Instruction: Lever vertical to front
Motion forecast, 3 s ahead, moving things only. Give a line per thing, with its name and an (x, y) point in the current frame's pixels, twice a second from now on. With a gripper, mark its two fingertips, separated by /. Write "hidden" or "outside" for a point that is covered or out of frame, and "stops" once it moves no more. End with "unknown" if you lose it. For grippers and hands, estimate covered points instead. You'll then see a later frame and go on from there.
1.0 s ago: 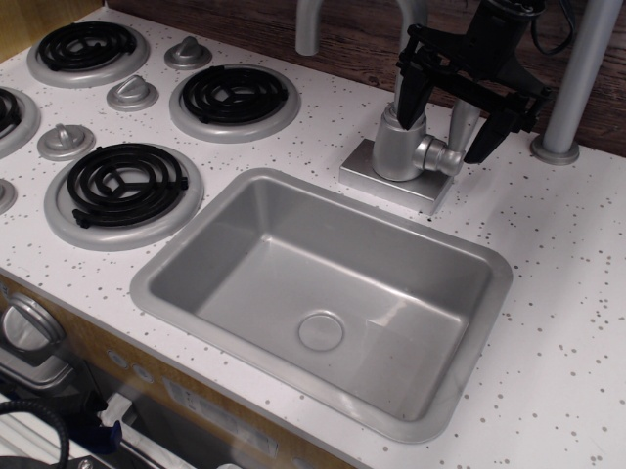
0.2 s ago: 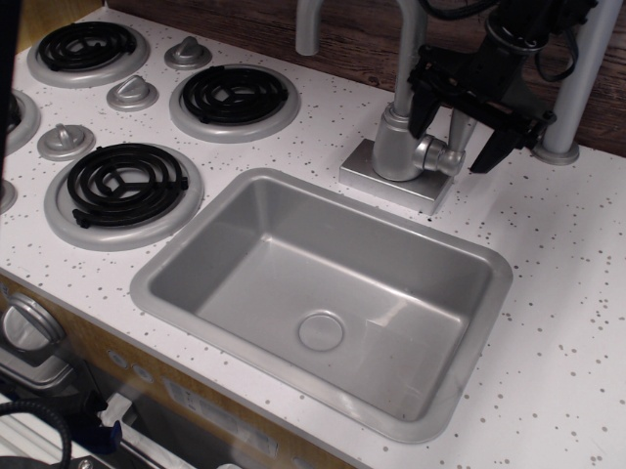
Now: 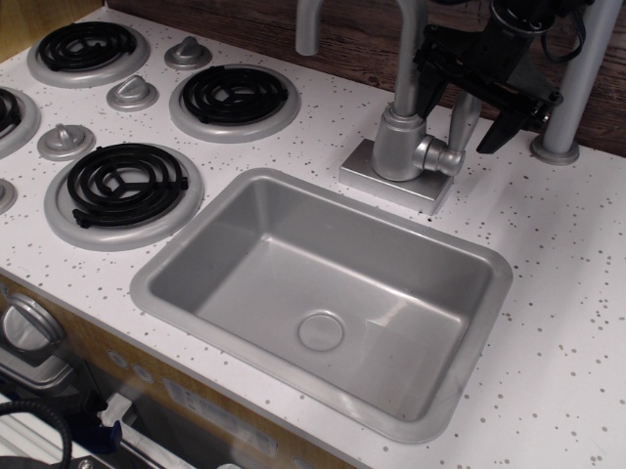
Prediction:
silver faucet lever: (459, 135) (459, 135) (459, 135) (452, 144) (443, 157) (440, 176) (438, 184)
black robot gripper: (422, 116)/(483, 151) (431, 105)/(491, 139) (446, 108)/(487, 132) (439, 128)/(472, 144) (424, 156)/(459, 171) (415, 184)/(453, 199) (404, 191)/(457, 213)

